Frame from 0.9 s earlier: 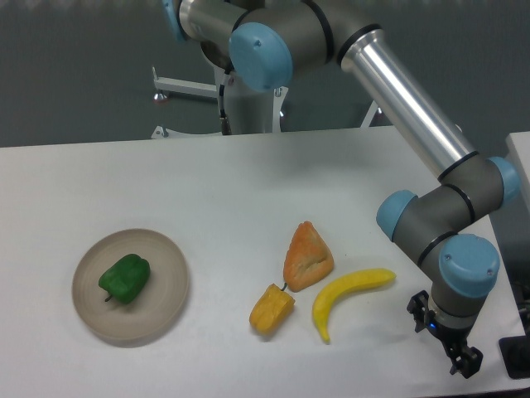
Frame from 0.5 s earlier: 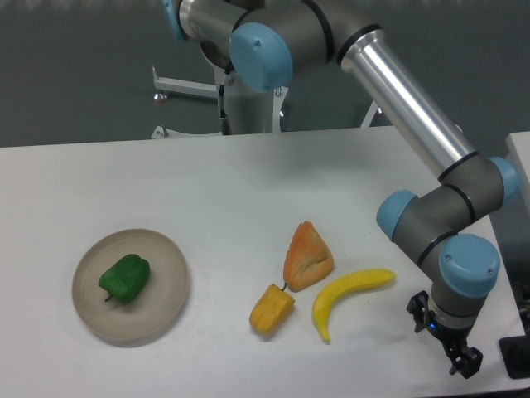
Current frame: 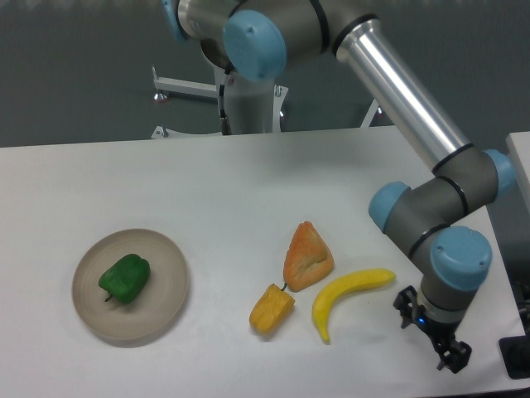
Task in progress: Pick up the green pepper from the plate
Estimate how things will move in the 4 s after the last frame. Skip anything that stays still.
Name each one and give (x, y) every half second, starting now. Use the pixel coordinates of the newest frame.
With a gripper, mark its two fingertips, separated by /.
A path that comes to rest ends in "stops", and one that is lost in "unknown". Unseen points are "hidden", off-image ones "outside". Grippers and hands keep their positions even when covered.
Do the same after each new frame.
green pepper: (125, 278) (125, 278) (125, 278) (125, 278) (125, 278) (125, 278) (125, 278) (132, 278) (147, 278)
gripper: (447, 368)/(411, 328) (378, 346)/(341, 310) (277, 313)/(239, 283) (193, 282)/(153, 257) (165, 278)/(125, 257) (151, 280)/(112, 258) (146, 281)/(108, 258) (134, 277)/(119, 268) (136, 281)/(122, 272)

